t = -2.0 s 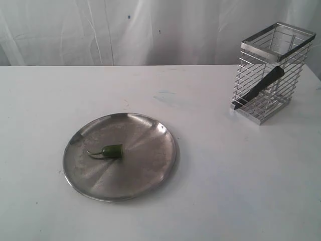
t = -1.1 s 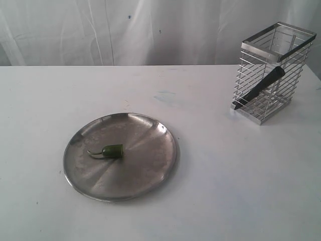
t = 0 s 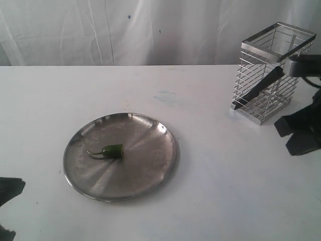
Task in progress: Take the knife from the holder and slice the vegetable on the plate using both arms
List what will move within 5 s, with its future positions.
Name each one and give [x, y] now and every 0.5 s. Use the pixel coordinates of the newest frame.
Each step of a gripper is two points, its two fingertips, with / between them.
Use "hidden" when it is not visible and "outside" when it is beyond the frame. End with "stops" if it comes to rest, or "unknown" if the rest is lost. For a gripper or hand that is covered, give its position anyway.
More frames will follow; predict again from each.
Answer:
black knife: [259, 88] [259, 88] [259, 88] [259, 88] [259, 88] [258, 88] [236, 97] [214, 106] [193, 116] [190, 130] [160, 126]
left gripper: [15, 233]/[25, 183] [14, 180]/[12, 146] outside outside outside outside outside outside outside outside outside
right gripper: [288, 149]/[276, 126] [283, 123]/[272, 106] [269, 111]/[263, 96] [268, 80]/[263, 68] [266, 82]/[262, 73] [264, 84]/[260, 79] [252, 95]/[249, 88] [241, 106]/[238, 98] [229, 117]/[226, 107] [215, 128]/[213, 120] [186, 121]/[185, 113]

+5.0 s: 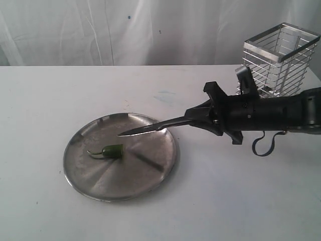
black knife: [160, 126] [156, 133] [157, 139] [156, 147] [156, 147] [156, 147] [157, 146] [158, 143] [165, 123] [172, 110] [175, 108]
right gripper: [187, 120]/[186, 113] [182, 126]/[181, 119] [186, 132]/[185, 125] [186, 125]/[185, 118] [190, 121]/[188, 112] [191, 146]/[191, 136] [181, 152]/[186, 145] [182, 156]/[186, 147] [191, 136]/[193, 127] [196, 126]/[198, 118] [195, 131]/[200, 124]

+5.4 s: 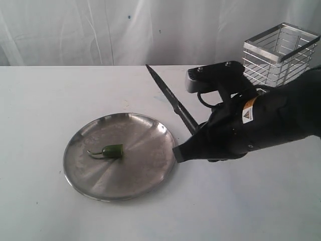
black knife: [178, 106] [210, 113] [220, 116] [220, 116] [219, 117] [218, 118] [218, 118] [218, 118] [199, 120] [166, 127] [136, 135]
green chili pepper piece: [109, 152] [109, 152] [109, 152] [109, 152] [109, 152] [110, 151] [122, 128] [119, 142] [118, 145] stops
left gripper: outside [58, 172]/[68, 153] [99, 155]/[104, 138] [103, 156]/[109, 136] [115, 158]/[117, 138] [114, 153]/[114, 144] [125, 132]/[123, 123] [121, 147]/[120, 137] [121, 120]/[123, 113] [120, 100]/[123, 94] [118, 106]/[121, 99]
right gripper: [195, 135]/[201, 129] [224, 136]/[230, 130] [230, 135]/[236, 131] [229, 135]/[235, 131] [228, 135]/[234, 130] [226, 134]/[232, 130] [225, 134]/[231, 129] [225, 134]/[231, 129] [212, 138]/[218, 133] [178, 145]/[184, 140] [143, 153]/[149, 149]

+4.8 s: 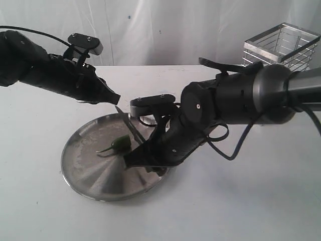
left gripper: [117, 103]/[120, 96] [119, 109]/[122, 102] [122, 115]/[125, 108] [125, 116]/[127, 109] [127, 116]/[130, 109] [127, 120]/[130, 114] [125, 127]/[128, 121] [125, 128]/[128, 122] [125, 129]/[128, 123] [124, 133]/[127, 127] [124, 129]/[128, 122]
right gripper: [143, 150]/[149, 146] [141, 156]/[148, 153] [139, 162]/[146, 160] [138, 165]/[144, 163] [137, 165]/[144, 163] [137, 165]/[144, 163] [136, 166]/[143, 164] [139, 166]/[145, 164] [142, 165]/[148, 163] [144, 165]/[150, 163] [148, 168]/[154, 166]

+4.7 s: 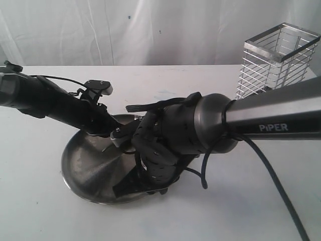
black knife: hidden hidden hidden hidden hidden hidden [139, 150] [140, 151] [136, 153] [135, 156] [136, 161]
green chili pepper piece: [122, 143] [125, 144] [125, 144] [125, 144] [127, 148] stops
left gripper: [123, 134]/[126, 128] [125, 125]/[128, 117] [131, 127]/[134, 119] [133, 129]/[136, 121] [132, 129]/[135, 120] [126, 101]/[129, 93] [89, 114]/[95, 100] [107, 119]/[110, 110] [118, 119]/[121, 112] [126, 125]/[129, 117] [129, 133]/[132, 126]
right gripper: [145, 165]/[151, 163] [149, 169]/[156, 167] [149, 169]/[156, 167] [151, 171]/[158, 169] [157, 176]/[164, 174] [158, 176]/[165, 174] [148, 171]/[155, 169] [145, 171]/[152, 169] [140, 173]/[147, 171] [138, 176]/[145, 174] [139, 179]/[145, 177]

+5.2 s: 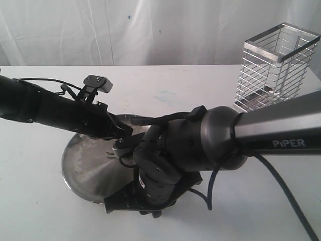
left gripper: [129, 137]/[132, 130] [127, 133]/[131, 126] [127, 135]/[131, 128] [129, 139]/[132, 132] [131, 142]/[134, 135] [132, 144]/[136, 137] [133, 144]/[137, 138] [132, 144]/[136, 138] [130, 144]/[134, 137] [130, 141]/[134, 134] [130, 139]/[133, 132]
right gripper: [139, 180]/[145, 178] [139, 180]/[145, 178] [139, 180]/[145, 178] [139, 181]/[145, 179] [141, 183]/[147, 181] [144, 185]/[150, 183] [145, 185]/[151, 183] stops

